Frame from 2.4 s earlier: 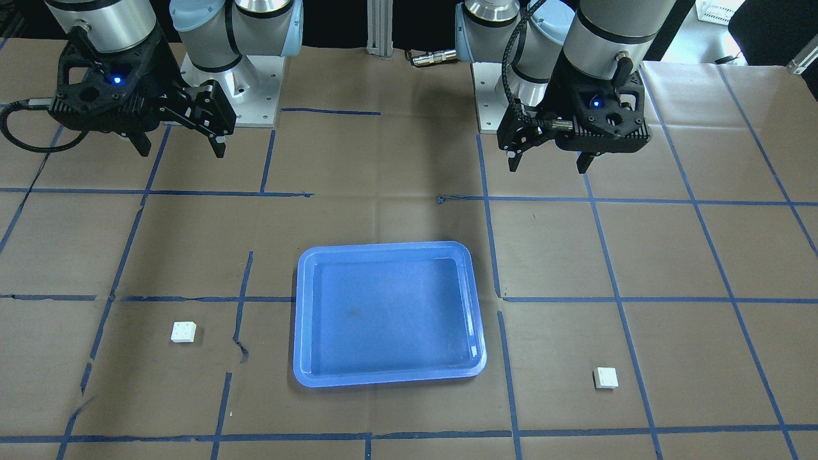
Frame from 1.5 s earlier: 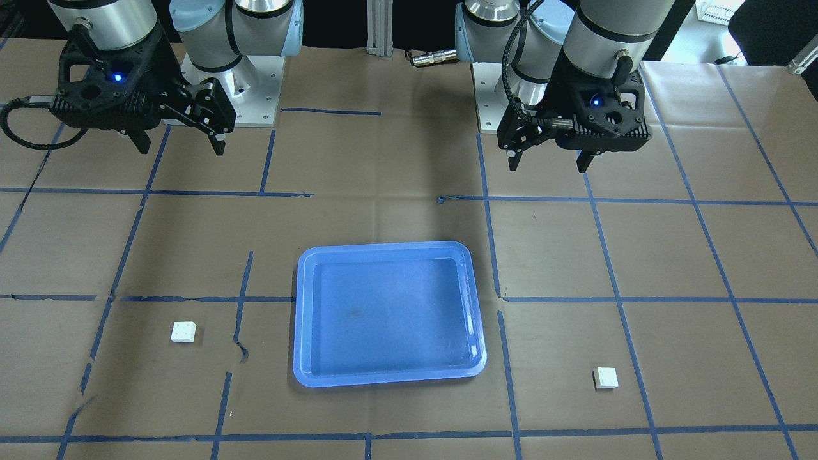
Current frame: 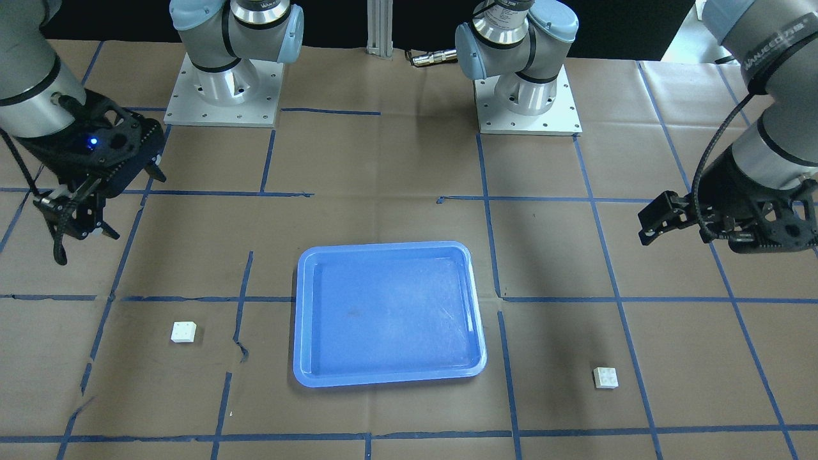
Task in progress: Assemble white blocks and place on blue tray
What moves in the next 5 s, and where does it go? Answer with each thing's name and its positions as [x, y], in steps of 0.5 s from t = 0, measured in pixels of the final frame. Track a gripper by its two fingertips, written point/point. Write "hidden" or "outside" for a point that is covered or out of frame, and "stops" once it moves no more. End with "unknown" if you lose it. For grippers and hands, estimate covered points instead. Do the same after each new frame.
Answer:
white block: [184, 332] [184, 332] [184, 332] [184, 332] [184, 332] [184, 332] [184, 332] [184, 332] [181, 332] [177, 330] [170, 322]
white block: [606, 377] [606, 377] [606, 377] [606, 377] [606, 377] [570, 366] [508, 348] [446, 330] [419, 314] [400, 301] [399, 301]
robot's left gripper: [698, 239]/[642, 241] [679, 319]/[628, 317] [648, 373]/[601, 366] [636, 384]/[592, 377] [616, 381]/[596, 377] [611, 384]/[593, 379] [529, 374]/[513, 360] [443, 342]/[438, 324] [409, 314]/[409, 297] [398, 309]/[398, 292] [398, 313]/[398, 291]
robot's right gripper: [159, 182]/[114, 233] [95, 244]/[72, 305] [104, 288]/[85, 351] [139, 303]/[125, 360] [168, 301]/[156, 351] [174, 306]/[165, 353] [181, 302]/[173, 348] [182, 306]/[176, 345] [184, 317]/[181, 335] [171, 322]/[167, 340] [156, 312]/[150, 331]

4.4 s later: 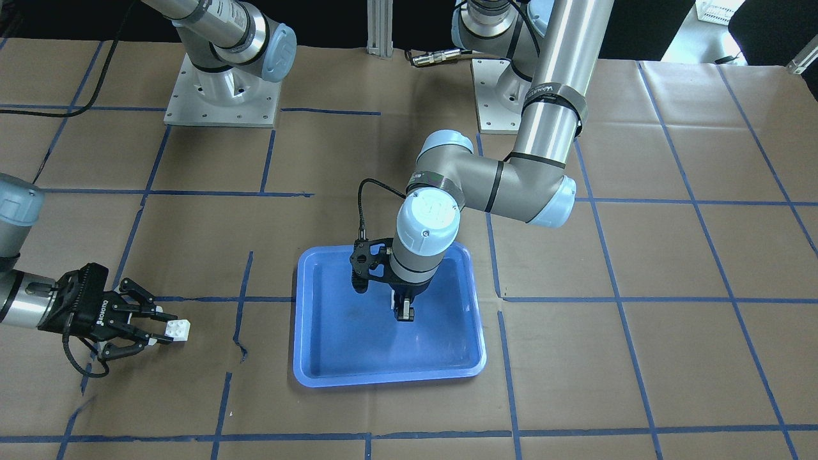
white block: [178, 331] [171, 323] [164, 316] [221, 308] [281, 300] [336, 296] [368, 303] [373, 301] [378, 300] stops
robot's left gripper: [398, 309]/[399, 292] [397, 312]/[398, 292] [401, 316]/[401, 272] [432, 273]/[428, 226] [495, 199]/[483, 149] [544, 173]/[524, 121] [560, 174]/[537, 122] [568, 180]/[542, 129] [589, 181]/[547, 136] [613, 181]/[555, 146] [635, 180]/[567, 155]
robot's right gripper: [175, 321]/[171, 339] [157, 314]/[151, 333] [162, 306]/[156, 325] [202, 291]/[198, 310] [270, 288]/[267, 306] [339, 284]/[336, 302] [365, 297]/[363, 314] [369, 299]/[367, 316] [378, 292]/[376, 309] stops

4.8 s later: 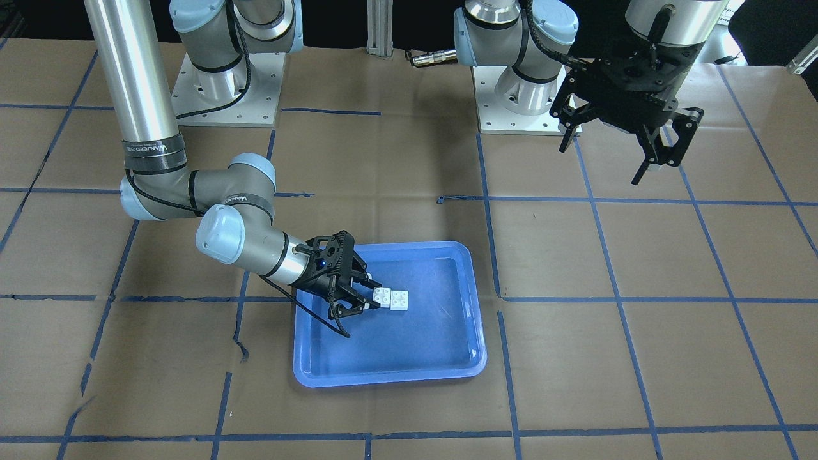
robot's left gripper: [630, 181]/[565, 152] [634, 177]/[565, 158] [621, 170]/[554, 163] [598, 170]/[533, 162] [581, 167]/[517, 159] [579, 165]/[516, 163] [580, 163]/[518, 162] [578, 160]/[516, 159] [578, 158]/[518, 158] [584, 157]/[523, 157] [586, 158]/[525, 158]
robot's right gripper: [379, 289]/[377, 305] [379, 289]/[378, 305] [379, 291]/[378, 307] [379, 291]/[378, 308] [379, 288]/[377, 311] [377, 284]/[373, 320] [360, 291]/[341, 337] [313, 270]/[278, 312] [280, 235]/[229, 263] [236, 188]/[174, 199] [232, 153]/[167, 157]

